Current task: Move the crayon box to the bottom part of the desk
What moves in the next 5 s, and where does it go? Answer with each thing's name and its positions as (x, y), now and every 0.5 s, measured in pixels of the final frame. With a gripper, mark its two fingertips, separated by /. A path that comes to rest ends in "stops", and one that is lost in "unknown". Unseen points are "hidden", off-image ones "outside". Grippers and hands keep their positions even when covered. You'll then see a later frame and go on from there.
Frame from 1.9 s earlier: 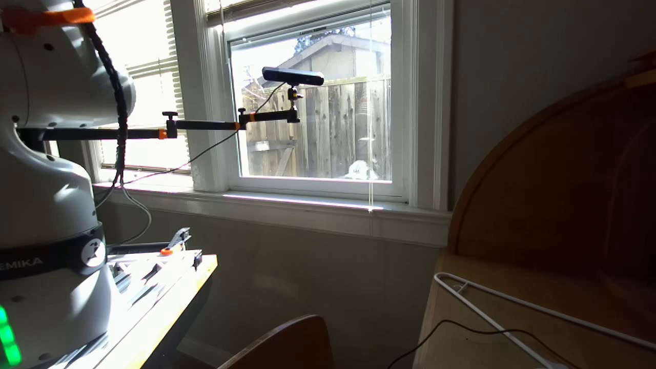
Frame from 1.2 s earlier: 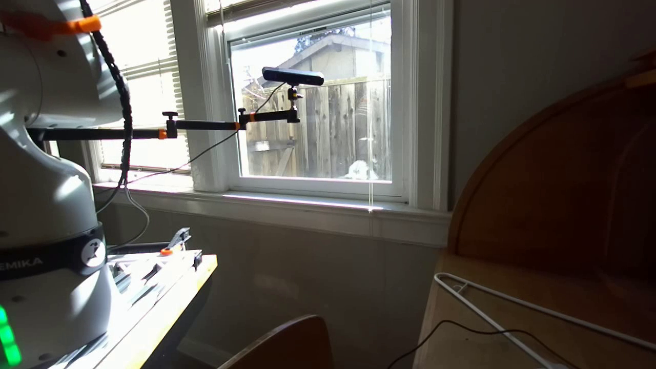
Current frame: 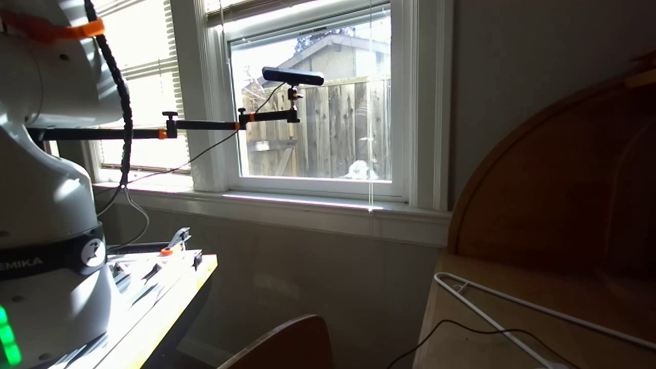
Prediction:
yellow and green crayon box: hidden hidden hidden hidden hidden hidden hidden hidden hidden (593, 9) (568, 42)
gripper: outside outside outside outside outside outside outside outside outside outside (602, 14)/(544, 29)

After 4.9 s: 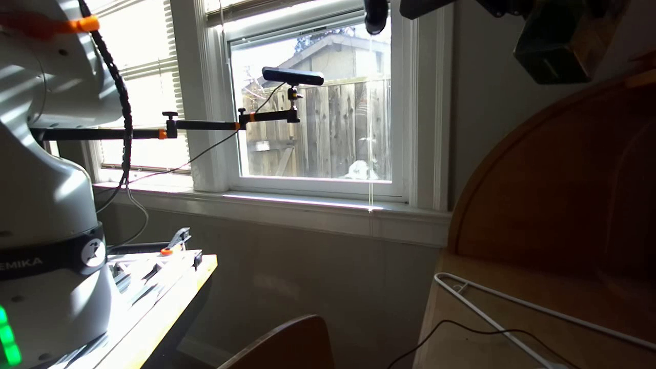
yellow and green crayon box: (567, 39) (576, 63) (585, 87) hidden hidden hidden hidden hidden hidden hidden hidden
gripper: (601, 12)/(543, 27) (610, 22)/(551, 38) (621, 60)/(562, 70) (606, 126)/(553, 128) (584, 192)/(537, 187) (586, 188)/(538, 184) (585, 192)/(538, 187) (566, 209)/(525, 202) (569, 234)/(529, 228) (567, 246)/(529, 242) (563, 251)/(525, 248)

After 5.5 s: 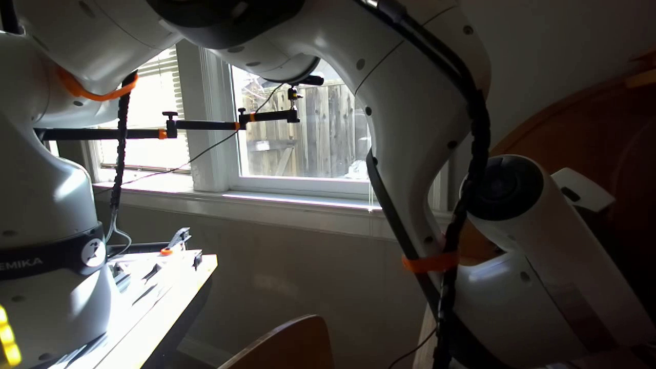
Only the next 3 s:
gripper: (574, 255)/(519, 249) (592, 266)/(527, 258) (605, 246)/(535, 243) (556, 238)/(489, 239) (524, 208)/(454, 222) (531, 164)/(458, 199) (543, 143)/(473, 189)

